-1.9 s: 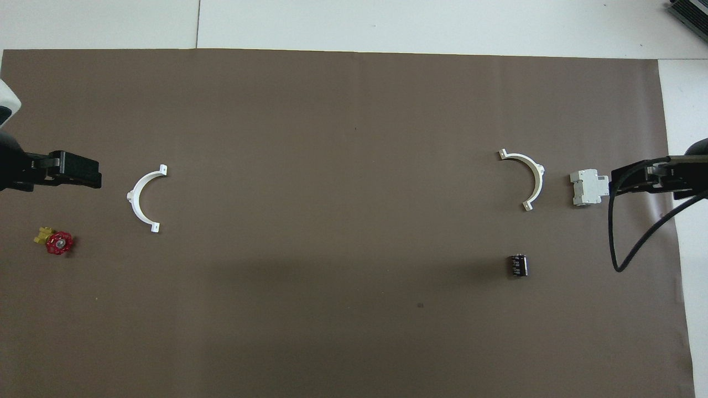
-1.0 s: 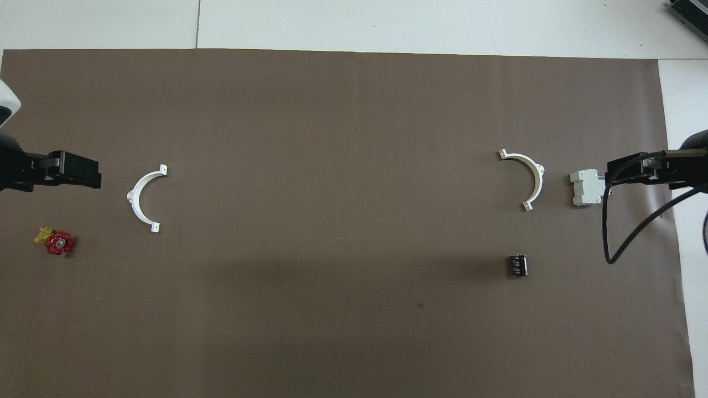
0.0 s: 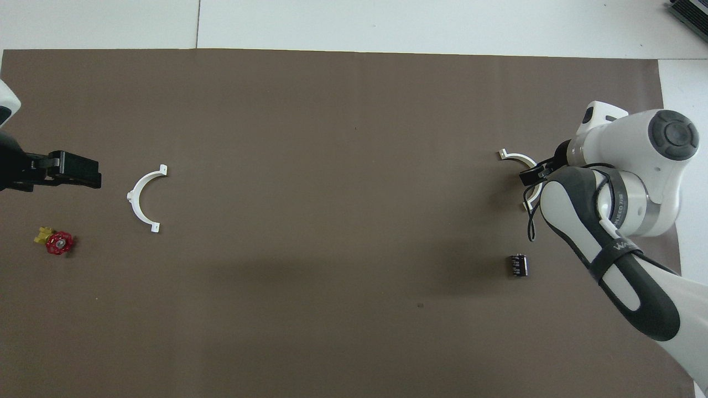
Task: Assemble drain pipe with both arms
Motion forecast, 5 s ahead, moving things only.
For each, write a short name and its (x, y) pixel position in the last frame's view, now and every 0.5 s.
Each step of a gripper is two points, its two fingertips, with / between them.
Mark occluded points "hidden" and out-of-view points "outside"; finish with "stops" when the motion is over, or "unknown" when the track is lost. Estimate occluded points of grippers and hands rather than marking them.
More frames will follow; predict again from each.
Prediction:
white half-ring pipe clamp: (524, 179) (524, 179) (522, 178) (462, 171) (399, 185) (371, 200) stops
robot's left gripper: (93, 180)/(30, 183) (93, 180)/(30, 183) (93, 180)/(30, 183) (93, 180)/(30, 183) (93, 180)/(30, 183) (93, 180)/(30, 183) (93, 180)/(30, 183) (93, 180)/(30, 183) (93, 180)/(30, 183) (108, 176)/(49, 182) (123, 188)/(74, 197)
robot's right gripper: (559, 157)/(525, 175) (550, 168)/(531, 178) (541, 169)/(534, 173) (491, 163)/(482, 163) (413, 191)/(404, 190) (384, 206)/(375, 205) (386, 205)/(378, 204) (399, 199)/(368, 195) (499, 175)/(453, 171) (600, 184)/(547, 182) (683, 187)/(621, 183)

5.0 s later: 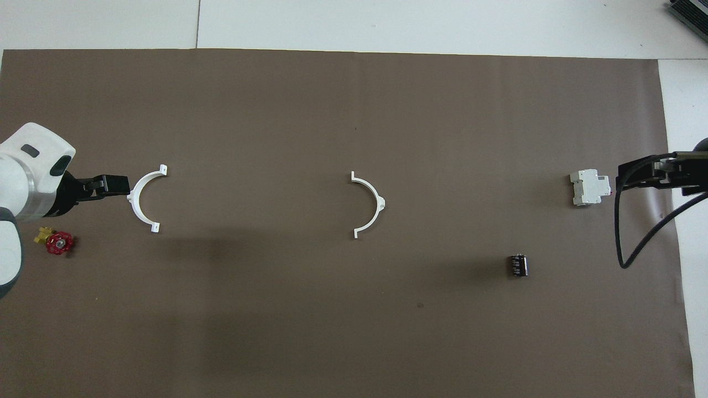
white half-ring pipe clamp: (146, 198) (146, 198) (146, 198) (146, 198) (146, 198) (146, 198) (150, 196) (192, 184) (278, 205) (305, 206) (311, 200)
robot's left gripper: (123, 187)/(75, 197) (138, 192)/(96, 203) (141, 199)/(103, 212) (152, 195)/(115, 209) (154, 200)/(118, 213) (157, 204)/(122, 216) (147, 208)/(138, 212) (185, 190)/(183, 191) (279, 213)/(276, 215) (325, 222)/(323, 224) (313, 209)/(311, 211)
robot's right gripper: (684, 187)/(621, 183) (674, 189)/(613, 185) (671, 194)/(610, 190) (670, 194)/(609, 190) (670, 194)/(609, 190) stops

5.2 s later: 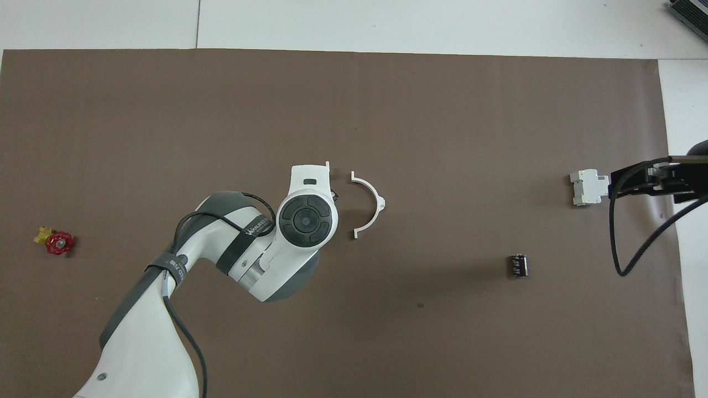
white half-ring pipe clamp: (313, 198) (321, 202) (329, 206) (336, 208) stops
robot's left gripper: (312, 210)/(310, 212) (324, 215)/(322, 217) (331, 220)/(329, 222) (335, 224)/(333, 226) (337, 224)/(335, 226) (336, 222)/(333, 225) (336, 221)/(333, 224) (344, 211)/(325, 234) (335, 195)/(310, 225) (220, 174)/(175, 195) (81, 174)/(28, 191)

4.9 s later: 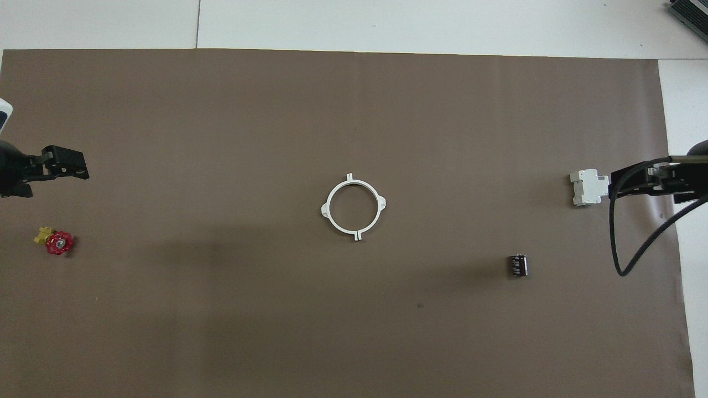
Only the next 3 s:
robot's left gripper: (82, 172)/(28, 189) (77, 191)/(20, 194) (87, 187)/(28, 193) (74, 206)/(10, 210) (75, 202)/(11, 206) (76, 198)/(12, 201) (77, 197)/(13, 200)

